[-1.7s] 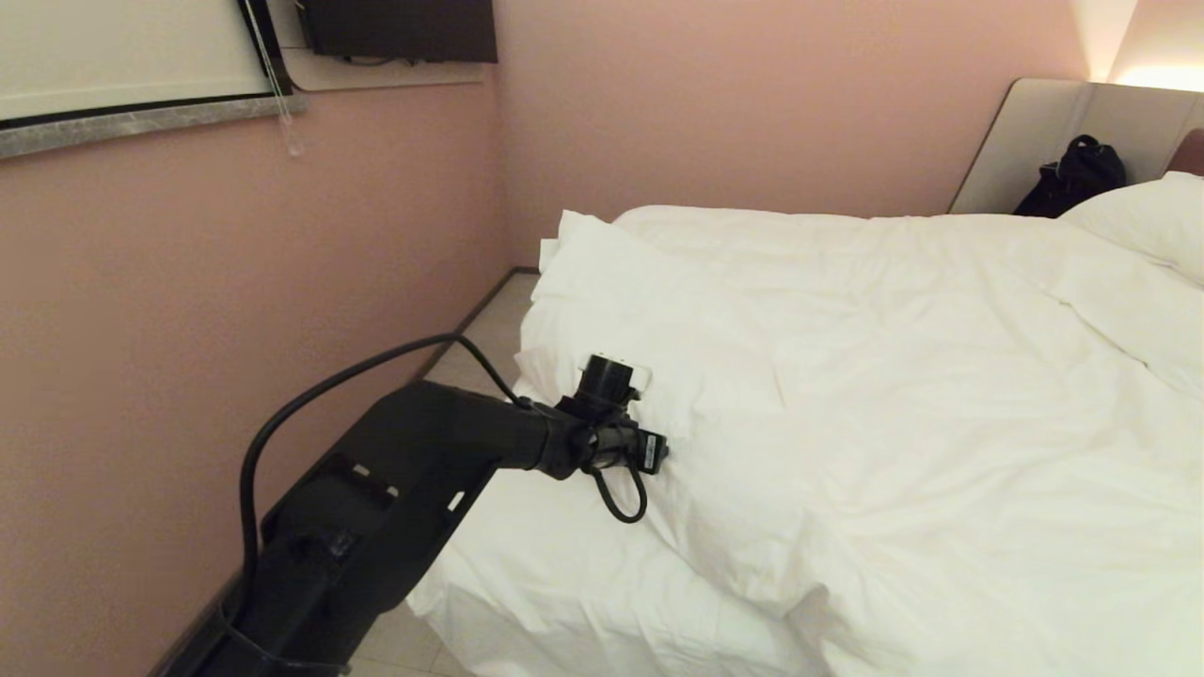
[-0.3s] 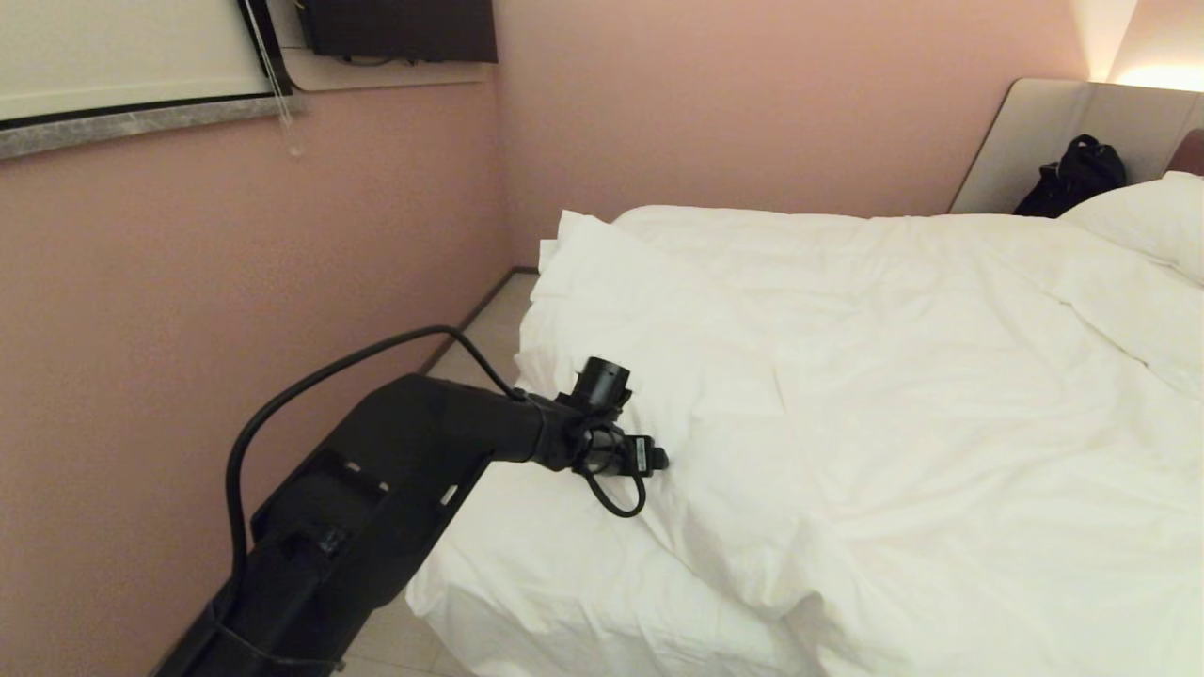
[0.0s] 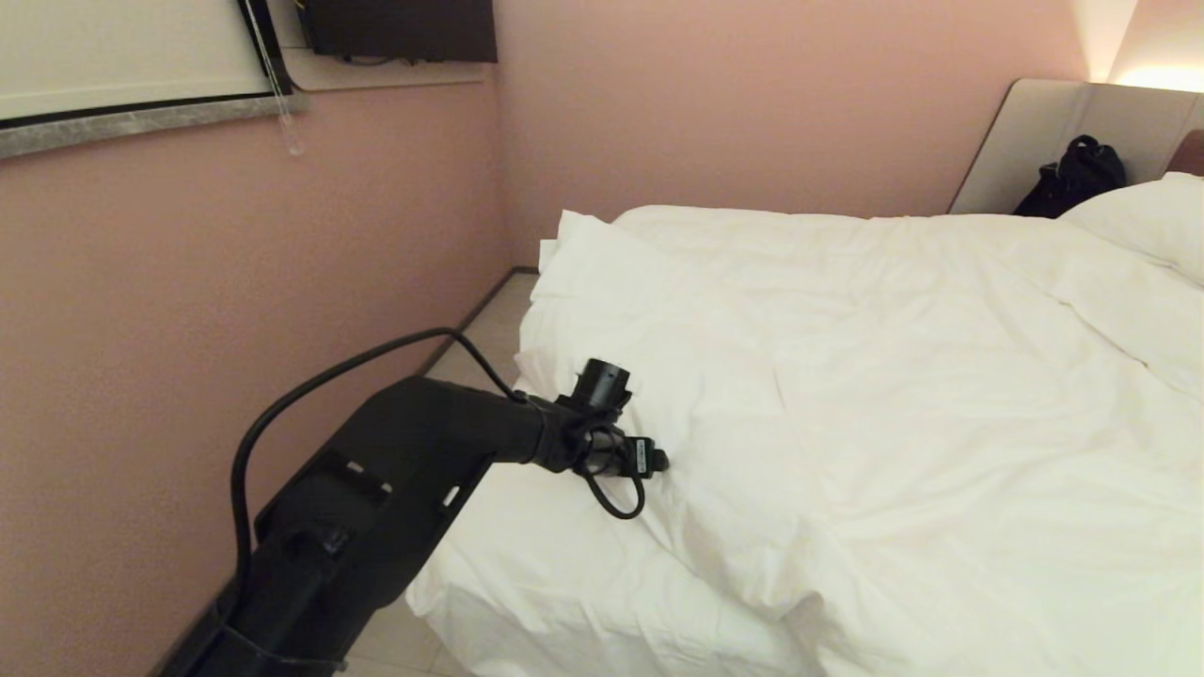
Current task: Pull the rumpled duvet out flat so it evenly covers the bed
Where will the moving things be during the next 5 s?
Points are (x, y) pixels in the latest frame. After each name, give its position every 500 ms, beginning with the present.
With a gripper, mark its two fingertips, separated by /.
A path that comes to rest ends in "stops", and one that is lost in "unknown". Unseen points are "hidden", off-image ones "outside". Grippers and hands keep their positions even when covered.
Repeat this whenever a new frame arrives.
robot's left gripper: (599, 457)/(663, 459) (613, 470)/(678, 477) (614, 473)/(679, 482) (615, 472)/(680, 479) (615, 471)/(680, 478) (614, 472)/(680, 480) (614, 472)/(679, 480) (624, 473)/(670, 478) (645, 474)/(647, 474) (628, 468)/(629, 469) (595, 459)/(597, 460)

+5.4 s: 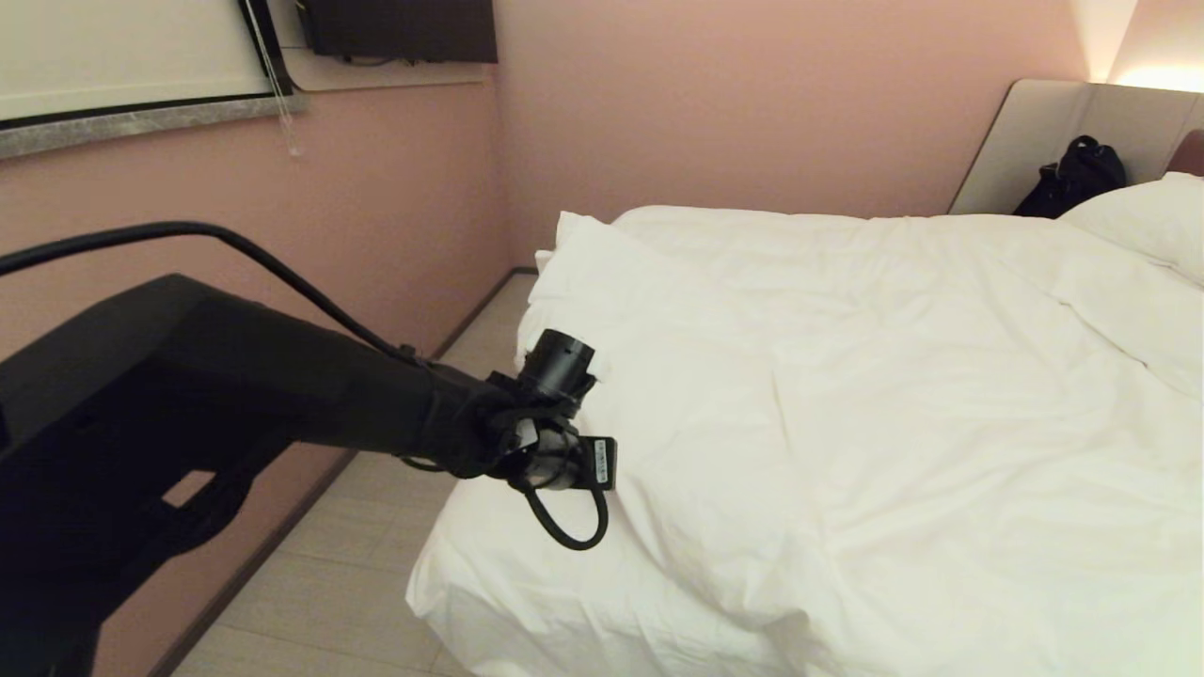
robot's left gripper: (580, 466)/(582, 466) (587, 447)/(589, 447) (550, 417)/(585, 412) (529, 428)/(582, 418) (549, 431)/(606, 419) (562, 435)/(622, 428) (570, 442)/(630, 442) (587, 440)/(646, 446) (593, 444)/(652, 451) (610, 448)/(625, 449) (598, 456)/(600, 456)

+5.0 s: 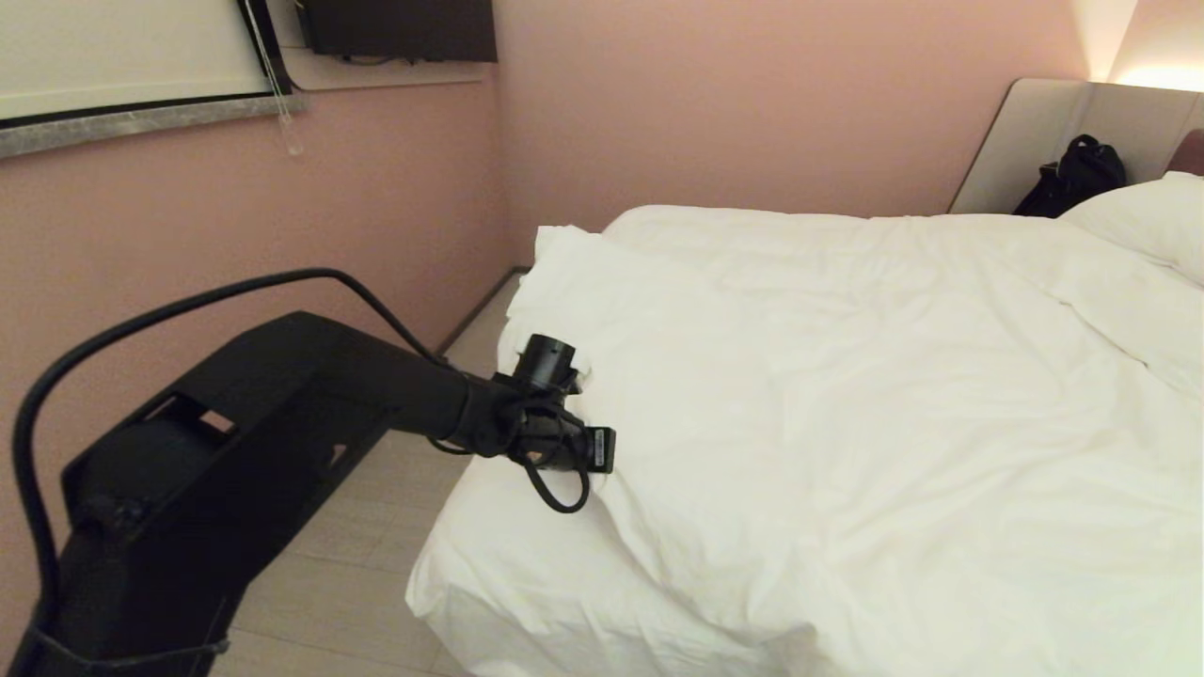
robot's left gripper: (598, 456)/(600, 456) (623, 444)/(625, 444) (631, 448)/(632, 448) (616, 462)/(638, 464) (582, 474)/(642, 482) (513, 451)/(592, 452) (396, 428)/(468, 409) (426, 430)/(428, 430) (440, 437)/(442, 438) (480, 456)/(482, 456) (488, 442)/(490, 443)

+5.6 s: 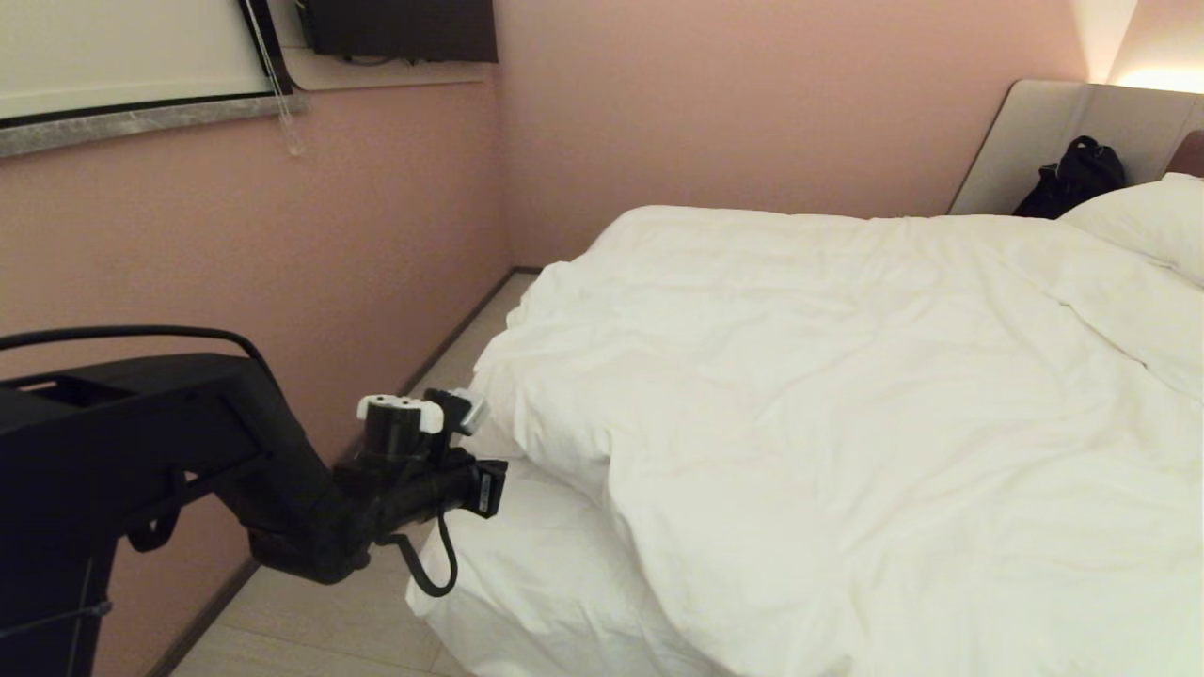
robot's left gripper: (497, 464)/(499, 464) (544, 476)/(546, 476) (563, 476)/(574, 479) (566, 458)/(604, 472) (560, 457)/(609, 473) (542, 462)/(597, 480) (539, 464)/(594, 489) (519, 461)/(576, 484) (498, 446)/(558, 463) (447, 422)/(512, 429) (500, 445)/(559, 460)

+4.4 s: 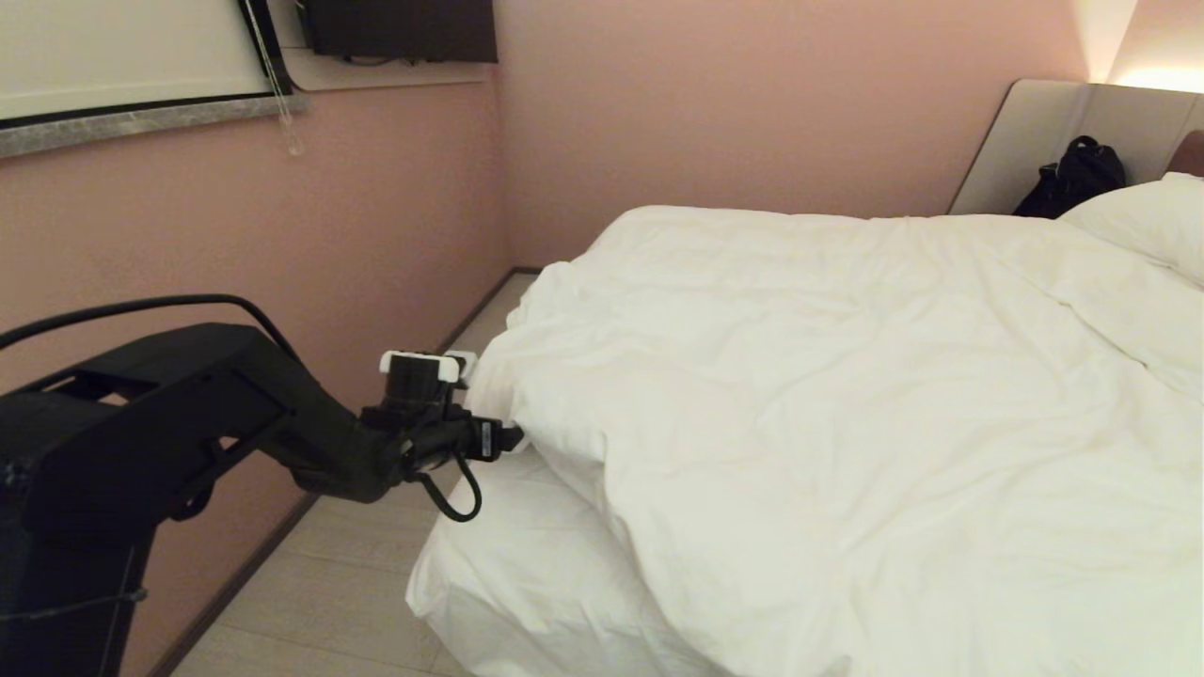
robot's left gripper: (452, 423)/(516, 429) (486, 440)/(546, 454) (548, 450)/(605, 472) (574, 436)/(628, 457) (581, 438)/(634, 459) (592, 443)/(622, 456) (605, 449)/(608, 450) (587, 431)/(590, 432) (562, 384)/(565, 385) (546, 379)/(550, 381) (530, 422)/(534, 423)

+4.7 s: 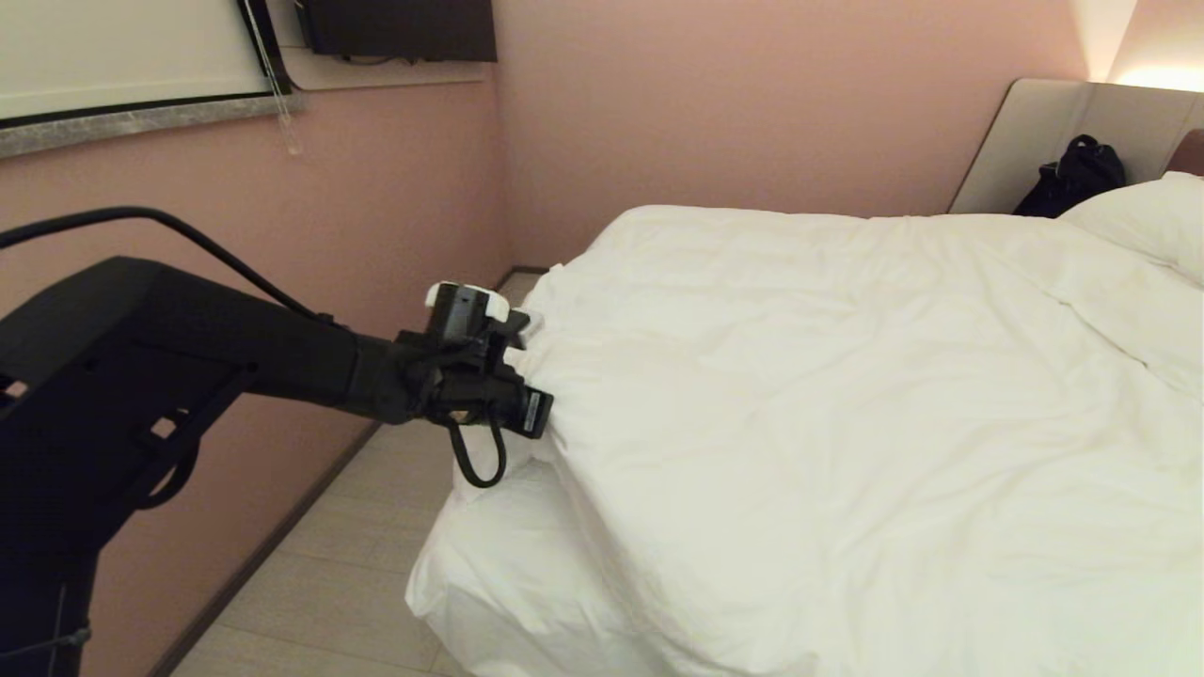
robot's left gripper: (534, 403)/(537, 404) (528, 429)/(535, 431) (486, 451)/(529, 470) (460, 464)/(510, 485) (504, 486)/(506, 487) (527, 467)/(529, 467) (534, 466)/(547, 472) (536, 428)/(574, 444) (537, 408)/(584, 426) (536, 421)/(586, 441) (552, 423)/(569, 430)

